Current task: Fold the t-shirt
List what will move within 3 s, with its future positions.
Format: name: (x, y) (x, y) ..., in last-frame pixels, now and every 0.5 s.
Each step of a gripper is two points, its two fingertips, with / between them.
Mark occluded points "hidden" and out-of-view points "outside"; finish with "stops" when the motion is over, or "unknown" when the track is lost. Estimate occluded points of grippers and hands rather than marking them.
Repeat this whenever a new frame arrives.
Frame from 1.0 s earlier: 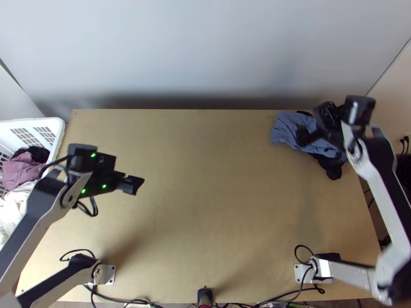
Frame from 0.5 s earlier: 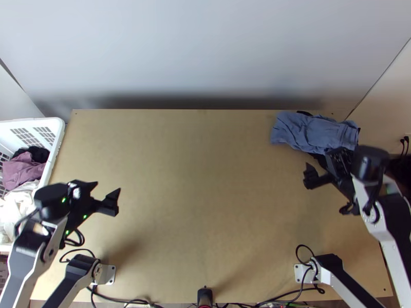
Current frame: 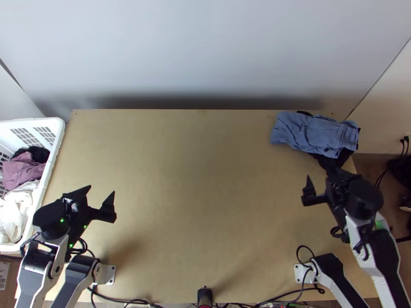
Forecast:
robot's left gripper: (91, 186)/(116, 192) (83, 190)/(109, 195) (81, 195)/(107, 199) (70, 193)/(97, 192) (70, 199)/(96, 196) stops
robot's right gripper: (305, 176)/(335, 167) (298, 182)/(327, 170) (292, 189)/(322, 180) (285, 192)/(313, 183) stops

